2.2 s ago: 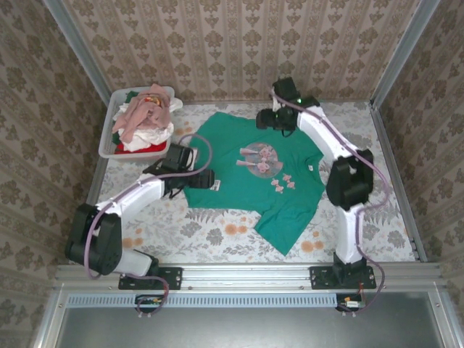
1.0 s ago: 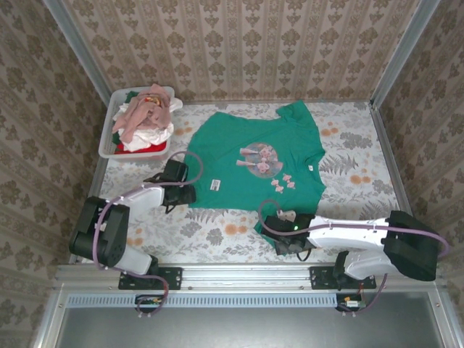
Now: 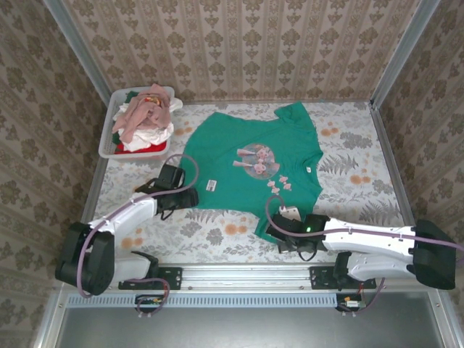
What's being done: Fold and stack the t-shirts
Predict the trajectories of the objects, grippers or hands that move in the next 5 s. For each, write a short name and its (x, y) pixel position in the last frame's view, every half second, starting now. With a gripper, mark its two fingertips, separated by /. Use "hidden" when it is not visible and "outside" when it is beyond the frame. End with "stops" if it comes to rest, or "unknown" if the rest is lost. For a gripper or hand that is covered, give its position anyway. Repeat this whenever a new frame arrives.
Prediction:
green t-shirt: (254, 170) (254, 169) (254, 168) (254, 167) (254, 166) (254, 160) (252, 151) stops
robot's left gripper: (176, 202)/(193, 200) (183, 208)/(190, 207) (178, 203)/(192, 202) (181, 207)/(190, 208) (186, 204)/(186, 204) (184, 182)/(184, 182) (187, 163)/(187, 163) (186, 162)/(190, 163) (166, 170)/(190, 171) (176, 177)/(193, 177) (185, 177)/(186, 177)
robot's right gripper: (287, 240)/(288, 240) (284, 226)/(285, 226) (287, 223)/(287, 223) (289, 220)/(289, 220) (290, 219)/(290, 219) (294, 191)/(295, 191) (292, 166)/(292, 166) (295, 144)/(296, 144) (289, 142)/(289, 142) (282, 134)/(299, 133) (278, 182)/(296, 178)

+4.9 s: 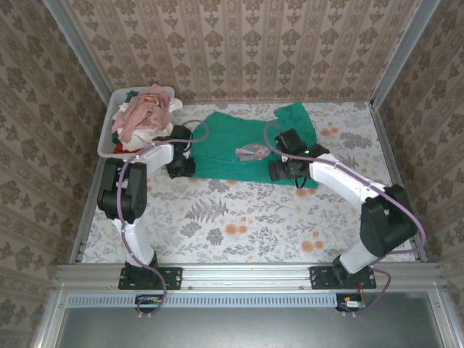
green t-shirt: (251, 149) (244, 153) stops
robot's left gripper: (184, 176)/(188, 175) (179, 188)/(180, 187) (179, 190)/(180, 190) (165, 183)/(181, 182) (191, 176)/(205, 176) (174, 189)/(188, 187) stops
robot's right gripper: (276, 173)/(296, 169) (282, 182)/(297, 179) (296, 186)/(303, 184) (277, 165)/(290, 163) (263, 167)/(271, 166) (260, 158)/(268, 156) (251, 140)/(262, 136) (266, 164)/(278, 165) (265, 159)/(270, 159) (252, 147)/(260, 146) (275, 145)/(284, 145)

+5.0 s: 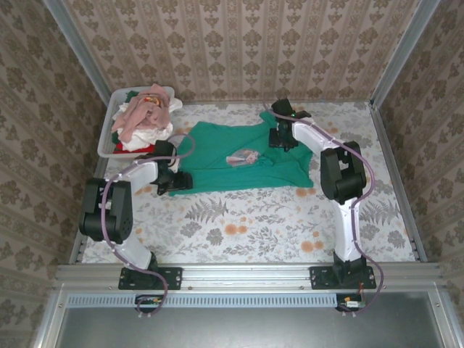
robot's left gripper: (173, 189)/(188, 188) (172, 186)/(187, 185) (172, 186)/(187, 185) (171, 187)/(186, 185) (172, 187)/(186, 185) (172, 187)/(186, 186) (172, 187)/(187, 186) (172, 188)/(187, 186) (172, 189)/(187, 187) (173, 188)/(187, 187) (183, 177)/(197, 176)
robot's right gripper: (275, 145)/(284, 145) (272, 152)/(283, 153) (272, 149)/(279, 150) (273, 148)/(277, 148) (266, 137)/(266, 137) (251, 130)/(260, 132) (266, 154)/(275, 155) (264, 158)/(272, 159) (257, 144)/(260, 144) (252, 150)/(265, 149) (283, 164)/(292, 163)

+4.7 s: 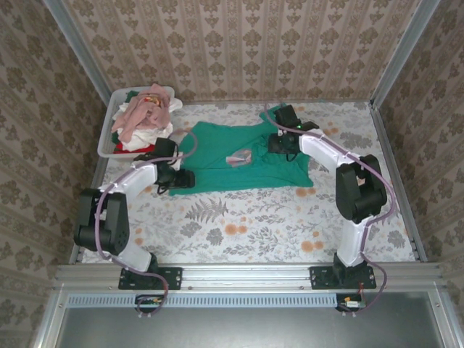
green t-shirt: (243, 154) (247, 159) (251, 164) (254, 168) (254, 168) (254, 168) (254, 168) (253, 164) (251, 166) (250, 169) (250, 172)
robot's left gripper: (176, 185)/(191, 185) (182, 183)/(197, 182) (180, 198)/(194, 196) (172, 158)/(196, 156) (197, 132)/(214, 132) (205, 132)/(216, 132) (211, 133)/(211, 133) (202, 131)/(202, 131) (191, 135)/(191, 135) (185, 165)/(186, 165) (181, 171)/(192, 169)
robot's right gripper: (272, 148)/(283, 148) (289, 170)/(297, 170) (300, 175)/(312, 176) (300, 132)/(314, 134) (296, 123)/(310, 126) (299, 130)/(308, 132) (304, 132)/(305, 132) (309, 116)/(309, 117) (311, 128)/(311, 128) (310, 153)/(310, 154) (309, 160)/(315, 162)

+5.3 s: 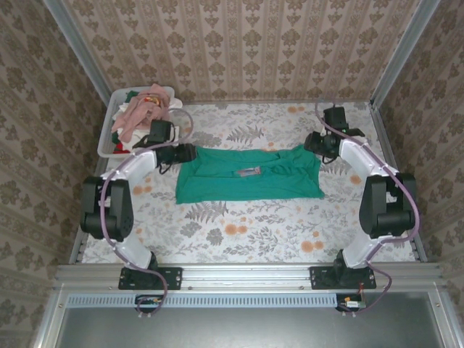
robot's left gripper: (180, 158)/(193, 155) (191, 159)/(202, 158) (194, 159)/(195, 159) (182, 165)/(186, 164) (180, 158)/(190, 155) (191, 165)/(202, 164) (198, 164)/(198, 164) (192, 164)/(198, 163) (196, 166)/(203, 165) (199, 167)/(199, 167) (192, 165)/(200, 165)
robot's right gripper: (309, 147)/(320, 150) (283, 151)/(296, 152) (290, 162)/(291, 162) (288, 171)/(289, 171) (284, 193)/(296, 193) (287, 161)/(300, 163) (287, 169)/(287, 169) (288, 191)/(297, 193) (279, 166)/(292, 167) (282, 171)/(294, 173) (285, 175)/(297, 177)

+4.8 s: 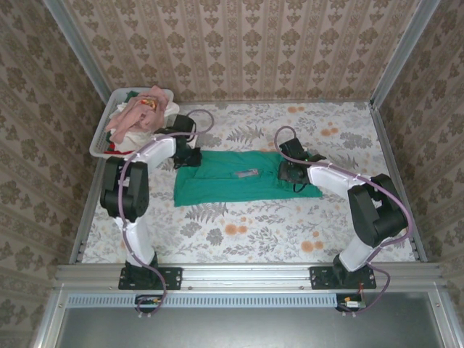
green t-shirt: (247, 175) (247, 175) (247, 175) (247, 175) (247, 175) (244, 177) (241, 179) (238, 180) (236, 181) stops
robot's left gripper: (194, 165)/(197, 165) (196, 170)/(201, 170) (193, 167)/(193, 167) (194, 171)/(202, 171) (196, 171)/(200, 171) (196, 170)/(196, 170) (186, 173)/(186, 173) (185, 185)/(185, 185) (181, 176)/(181, 176) (176, 181)/(176, 181) (166, 180)/(182, 181)
robot's right gripper: (284, 174)/(296, 176) (285, 176)/(297, 178) (285, 176)/(298, 178) (286, 176)/(298, 178) (286, 177)/(298, 179) (287, 175)/(299, 178) (284, 175)/(298, 177) (274, 177)/(287, 179) (280, 173)/(281, 173) (281, 181)/(283, 182) (280, 180)/(289, 180)

